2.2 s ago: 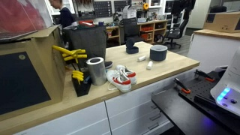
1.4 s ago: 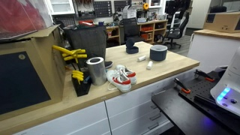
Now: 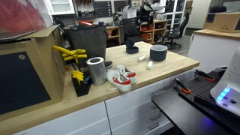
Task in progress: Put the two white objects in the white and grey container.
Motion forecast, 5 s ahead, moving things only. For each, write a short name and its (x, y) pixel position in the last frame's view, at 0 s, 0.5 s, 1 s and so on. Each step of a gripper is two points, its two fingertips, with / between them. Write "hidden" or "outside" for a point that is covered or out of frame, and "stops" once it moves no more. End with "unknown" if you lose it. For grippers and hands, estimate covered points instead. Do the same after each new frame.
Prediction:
gripper: (148, 29)/(139, 31) (148, 36)/(139, 38) (149, 42)/(140, 45) (150, 48)/(141, 51) (154, 51)/(145, 55) (156, 51)/(147, 55) (156, 51)/(147, 55) (153, 58)/(143, 60) (154, 65)/(144, 66) (152, 67)/(145, 67) (151, 67)/(147, 67)

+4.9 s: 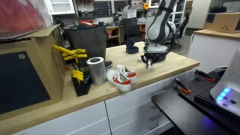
small white cylinder: (150, 65) (150, 64) (148, 59) (151, 52) (154, 46) (158, 43) (162, 43) (161, 45) (159, 47) (155, 52) (148, 60)
white and grey container: (158, 53) (158, 53) (158, 53) (158, 53) (158, 53) (158, 53) (158, 53) (158, 53) (158, 53) (155, 55) (151, 59)
gripper: (151, 67)/(147, 67) (151, 66)/(148, 66) (149, 61)/(146, 62) (153, 56)/(150, 57) (155, 47)/(152, 49) (159, 43)/(157, 45) (164, 44)/(161, 46) (162, 45)/(160, 47) (161, 48)/(159, 49) (158, 52)/(153, 55) (152, 62)/(144, 64)

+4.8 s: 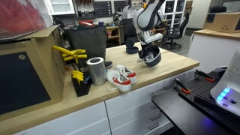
small white cylinder: (150, 57) (146, 64) hidden hidden hidden hidden hidden hidden hidden hidden hidden
white and grey container: (152, 57) (150, 60) (156, 60) (164, 60) (174, 63) stops
gripper: (155, 59)/(146, 62) (149, 68)/(145, 69) (150, 66)/(150, 66) (153, 56)/(153, 56) (154, 52)/(154, 52) (155, 53)/(155, 53) (148, 57)/(148, 57) (148, 63)/(148, 63) (157, 54)/(157, 54) (170, 53)/(170, 53) (176, 51)/(176, 51)

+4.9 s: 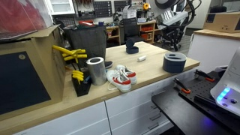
white and grey container: (174, 63) (174, 63) (171, 59) (168, 56) (166, 56) (164, 58) stops
gripper: (176, 51)/(175, 51) (176, 53)/(176, 53) (165, 57)/(164, 57) (159, 59)/(159, 59) (160, 61)/(160, 61) (161, 54)/(161, 54) (160, 52)/(160, 53) (162, 52)/(157, 54) (158, 48)/(149, 50) (164, 45)/(153, 47) (164, 49)/(153, 50)

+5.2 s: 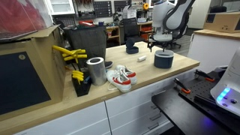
white and grey container: (164, 59) (163, 58) (163, 56) (163, 53) (160, 52) (152, 52) stops
gripper: (162, 51)/(151, 51) (158, 53)/(152, 53) (155, 51)/(154, 51) (157, 48)/(157, 48) (153, 48)/(153, 47) (145, 48)/(143, 48) (150, 41)/(142, 41) (144, 34)/(134, 32) (140, 39)/(130, 37) (143, 46)/(133, 45) (146, 53)/(137, 52)

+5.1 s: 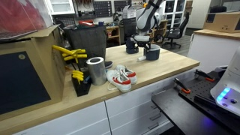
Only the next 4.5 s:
small white cylinder: (142, 58) (142, 58) (141, 58) (138, 54) (135, 40) (139, 35) (148, 35) (152, 39) (155, 43) (155, 45)
gripper: (146, 54)/(137, 53) (146, 57)/(136, 57) (143, 60)/(137, 59) (139, 57)/(136, 56) (136, 41)/(133, 41) (139, 36)/(137, 36) (151, 36)/(148, 37) (154, 40)/(152, 41) (157, 44)/(155, 45) (157, 45)/(156, 46)

